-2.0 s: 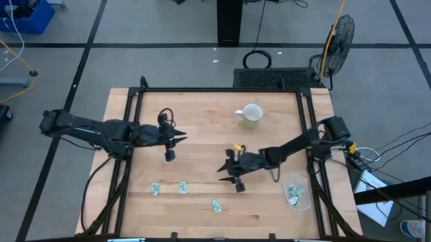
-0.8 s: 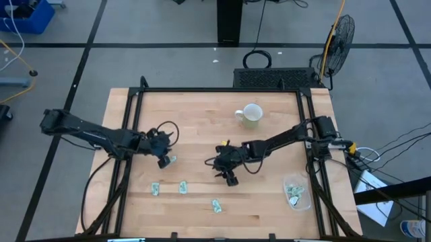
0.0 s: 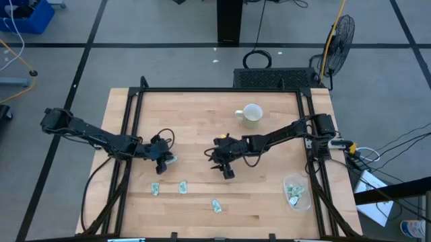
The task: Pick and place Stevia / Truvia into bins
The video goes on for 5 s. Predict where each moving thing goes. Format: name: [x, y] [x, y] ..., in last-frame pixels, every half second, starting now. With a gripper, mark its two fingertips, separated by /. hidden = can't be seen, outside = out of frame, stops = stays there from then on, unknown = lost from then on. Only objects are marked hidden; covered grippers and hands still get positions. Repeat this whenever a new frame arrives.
robot's left gripper: [173, 155]/[173, 158] [171, 155]/[172, 158] [177, 155]/[177, 155] [187, 144]/[187, 145] [203, 143]/[203, 143] [204, 143]/[204, 143] [204, 143]/[204, 143] [204, 145]/[204, 145] [203, 142]/[204, 143] [203, 139]/[203, 141] [203, 138]/[203, 140]
robot's right gripper: [210, 168]/[208, 161] [208, 167]/[206, 160] [208, 167]/[206, 160] [197, 146]/[198, 140] [198, 149]/[199, 143] [199, 148]/[199, 145] [199, 147]/[199, 146] [200, 147]/[200, 147] [212, 155]/[212, 155] [268, 168]/[268, 168] [301, 193]/[301, 193]

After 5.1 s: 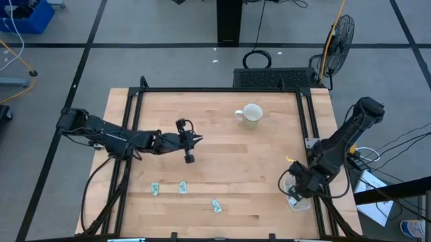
green sweetener packet: [155, 189] [155, 189] [155, 189] [155, 189] [155, 189] [155, 189] hidden hidden hidden hidden [233, 141]
robot's left gripper: [203, 136]/[203, 138] [203, 127]/[204, 128] [203, 125]/[204, 127] [202, 149]/[202, 151] [175, 160]/[175, 162] [158, 179]/[159, 184] [154, 183]/[154, 188] [163, 179]/[163, 179] [205, 153]/[205, 154] [226, 141]/[226, 142] [232, 138]/[233, 139]
robot's right gripper: [302, 191]/[302, 190] [293, 187]/[295, 184] [276, 187]/[276, 185] [265, 161]/[266, 159] [252, 148]/[253, 145] [249, 147]/[251, 140] [249, 146]/[251, 138] [248, 151]/[249, 143] [245, 150]/[245, 143] [240, 147]/[241, 139] [240, 146]/[241, 139]

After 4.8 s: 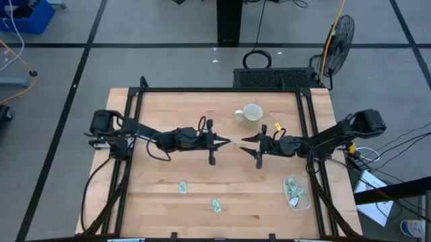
green sweetener packet: [231, 142] [236, 141] [240, 140] [244, 140] [251, 141] hidden hidden hidden hidden [294, 190] [294, 190]
robot's left gripper: [231, 140]/[231, 141] [239, 139]/[239, 139] [242, 137]/[242, 139] [242, 138]/[242, 139] [235, 132]/[235, 136] [213, 115]/[215, 123] [208, 114]/[210, 122] [208, 114]/[210, 122] [199, 134]/[199, 141] [183, 170]/[182, 177] [184, 177]/[183, 183]
robot's right gripper: [240, 147]/[241, 139] [240, 145]/[241, 137] [240, 144]/[241, 139] [241, 141]/[241, 140] [248, 141]/[248, 141] [277, 165]/[277, 165] [299, 191]/[299, 191] [297, 195]/[299, 192] [280, 178]/[281, 175] [255, 161]/[255, 156] [250, 155]/[251, 150]

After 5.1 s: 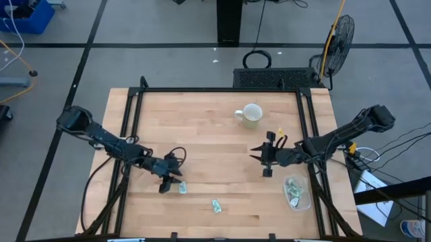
green sweetener packet: [182, 188] [182, 188] [184, 188] [197, 177] [226, 151] [238, 151] [237, 152] [239, 149] [241, 148] [252, 147] [268, 147]
robot's left gripper: [182, 176]/[181, 182] [184, 178]/[184, 184] [184, 183]/[183, 186] [199, 173]/[199, 173] [227, 146]/[227, 147] [239, 147]/[239, 147] [238, 147]/[238, 147] [242, 146]/[242, 147] [240, 143]/[240, 145] [209, 119]/[210, 126] [179, 125]/[180, 132]
robot's right gripper: [250, 155]/[250, 150] [250, 155]/[250, 150] [250, 155]/[250, 150] [250, 154]/[250, 150] [241, 146]/[242, 143] [241, 150]/[241, 145] [241, 151]/[241, 147] [241, 149]/[241, 146] [241, 146]/[241, 146] [251, 146]/[251, 146] [270, 154]/[270, 154]

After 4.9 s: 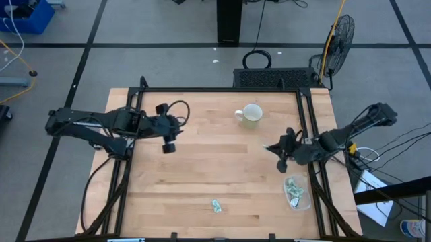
green sweetener packet: [292, 184] hidden hidden hidden hidden hidden hidden hidden [284, 178] stops
green sweetener packet: [268, 147] hidden hidden hidden hidden hidden hidden hidden [289, 182] stops
clear plastic bin: [297, 192] [298, 193] [298, 193] [298, 193] [297, 190] [296, 188] [294, 186] stops
robot's left gripper: [182, 123]/[183, 130] [183, 124]/[184, 131] [189, 122]/[190, 128] [192, 120]/[193, 127] stops
robot's right gripper: [267, 148]/[267, 148] [287, 178]/[287, 178] [295, 185]/[295, 185] [295, 186]/[296, 184] [296, 184]/[297, 181] [292, 180]/[294, 175] [282, 179]/[283, 175] [267, 177]/[267, 172] [253, 175]/[252, 170] [240, 178]/[239, 173] [232, 183]/[229, 175]

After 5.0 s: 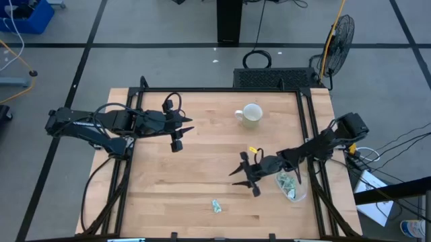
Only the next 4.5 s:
robot's left gripper: [192, 120]/[194, 126] [195, 124]/[197, 130] [192, 153]/[193, 158] [208, 184]/[206, 190] [212, 200]/[210, 205] [213, 201]/[210, 206] [216, 201]/[212, 206] [217, 203]/[214, 208] [221, 193]/[221, 193] [221, 196]/[220, 198]
robot's right gripper: [232, 183]/[229, 175] [232, 176]/[230, 167] [234, 171]/[232, 163] stops

